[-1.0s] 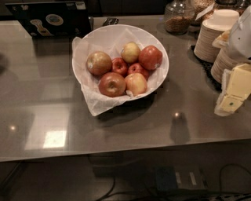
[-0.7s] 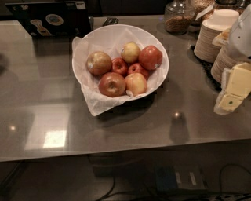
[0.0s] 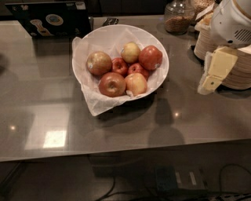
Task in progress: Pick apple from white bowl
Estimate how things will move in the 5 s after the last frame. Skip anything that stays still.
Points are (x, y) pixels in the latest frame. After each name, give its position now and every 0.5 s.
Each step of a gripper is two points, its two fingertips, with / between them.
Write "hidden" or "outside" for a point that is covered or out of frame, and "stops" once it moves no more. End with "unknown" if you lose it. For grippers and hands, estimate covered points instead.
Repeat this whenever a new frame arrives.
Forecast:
robot gripper: (203, 92)/(196, 27) (192, 84)/(185, 23) (190, 81)/(186, 20) (180, 75)/(175, 16) (171, 73)/(165, 18) (162, 73)/(156, 25) (153, 72)/(146, 32) (157, 74)/(146, 30) (158, 75)/(147, 31) (156, 74)/(146, 34) (151, 71)/(144, 41)

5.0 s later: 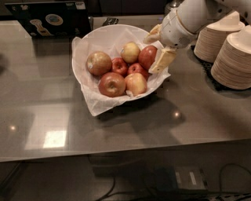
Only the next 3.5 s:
large red apple: (151, 58) (151, 58) (151, 58) (151, 57) (151, 57) (153, 54) (157, 54) (159, 55)
robot gripper: (151, 71)/(144, 41) (150, 73)/(144, 43) (149, 74)/(143, 45) (148, 71)/(143, 48) (147, 71)/(143, 48) (151, 68)/(147, 44) (154, 68)/(149, 44) (156, 69)/(150, 45)

